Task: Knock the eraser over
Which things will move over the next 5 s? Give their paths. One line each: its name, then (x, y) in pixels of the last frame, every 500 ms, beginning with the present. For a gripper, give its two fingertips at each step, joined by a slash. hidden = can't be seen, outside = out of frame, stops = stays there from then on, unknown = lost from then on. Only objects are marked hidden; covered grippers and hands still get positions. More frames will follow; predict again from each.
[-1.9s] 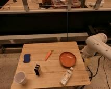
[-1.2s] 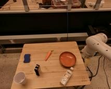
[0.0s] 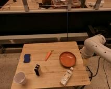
robot's right gripper: (84, 64)/(80, 52) (81, 65)/(77, 52) (77, 66)/(72, 53) (75, 68)/(69, 55) (73, 69)/(66, 56) (71, 70)/(63, 58) (68, 72)/(60, 59) (66, 73)/(58, 61) (66, 73)/(57, 62) (65, 74)/(56, 63) (64, 74)/(55, 63)

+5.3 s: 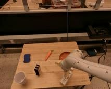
robot's right gripper: (64, 75)/(55, 64) (63, 75)/(54, 64) (63, 75)/(53, 65) (62, 75)/(53, 65) (62, 75)/(53, 65) (62, 75)/(52, 65) (62, 76)/(52, 66) (61, 76)/(52, 66) (61, 76)/(51, 67) (60, 76)/(50, 67) (59, 76)/(49, 67)

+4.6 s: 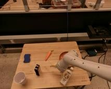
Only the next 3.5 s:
robot's right gripper: (60, 76)/(50, 67) (59, 76)/(49, 67) (57, 76)/(48, 68) (52, 73)/(48, 70) (46, 72)/(45, 71) (44, 71)/(42, 70) (41, 70)/(39, 69) (39, 68)/(38, 68)

